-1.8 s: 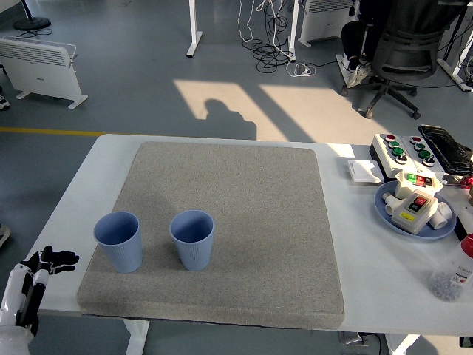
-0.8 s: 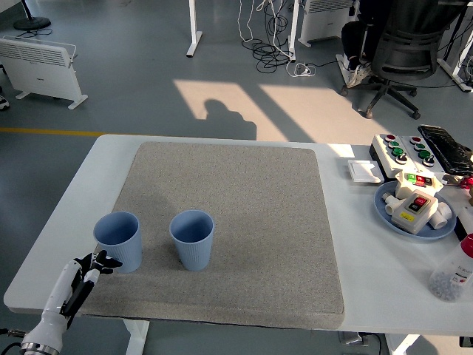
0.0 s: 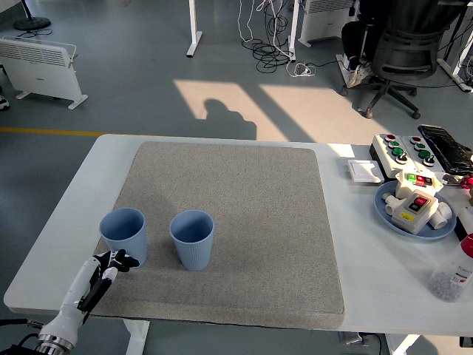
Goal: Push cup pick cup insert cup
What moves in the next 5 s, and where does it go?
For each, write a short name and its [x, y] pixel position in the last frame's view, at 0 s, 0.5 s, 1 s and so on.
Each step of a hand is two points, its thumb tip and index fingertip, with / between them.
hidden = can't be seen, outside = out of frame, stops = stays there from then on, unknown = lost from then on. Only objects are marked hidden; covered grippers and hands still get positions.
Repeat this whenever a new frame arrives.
blue ribbed cup: [125, 237] [125, 236] [126, 230] [126, 222] [126, 214] [127, 206] [130, 199] [132, 195] [133, 192] [133, 189] [133, 187]
white and black robot hand: [122, 251]/[137, 262] [134, 249]/[149, 260] [135, 244]/[148, 256] [131, 235]/[145, 246] [129, 224]/[142, 235] [128, 214]/[142, 225] [131, 204]/[144, 215] [141, 201]/[153, 213] [142, 196]/[154, 209] [146, 193]/[156, 206] [145, 191]/[155, 204]

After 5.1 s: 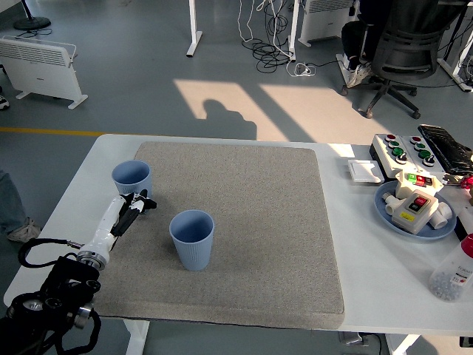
blue ribbed cup: [193, 240] [193, 240] [193, 240] [193, 240] [193, 240] [193, 240] [193, 240] [189, 237] [182, 234] [170, 208] [135, 148]
white and black robot hand: [145, 191]/[155, 204] [143, 186]/[154, 198] [137, 183]/[149, 197] [132, 179]/[143, 193] [154, 165]/[158, 174] [200, 248]/[212, 186] [196, 257]/[222, 201] [192, 252]/[216, 218] [185, 248]/[208, 219] [173, 224]/[198, 195] [139, 164]/[162, 133]

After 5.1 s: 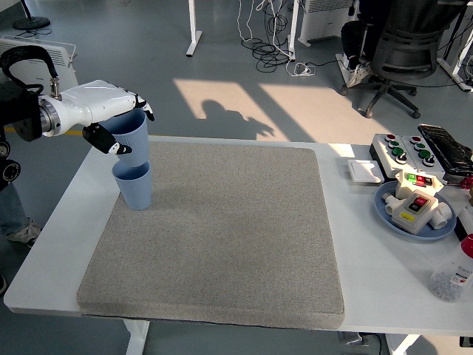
blue ribbed cup: [126, 135] [118, 139] [121, 140] [122, 147] [123, 154] [132, 176] stops
white and black robot hand: [131, 150]/[153, 119] [123, 153]/[141, 123] [125, 153]/[142, 123] [126, 160]/[142, 130] [126, 162]/[141, 128] [128, 163]/[138, 110] [118, 129]/[116, 85] [71, 98]/[88, 104] [17, 133]/[53, 135] [7, 175]/[43, 174] [13, 192]/[48, 191]

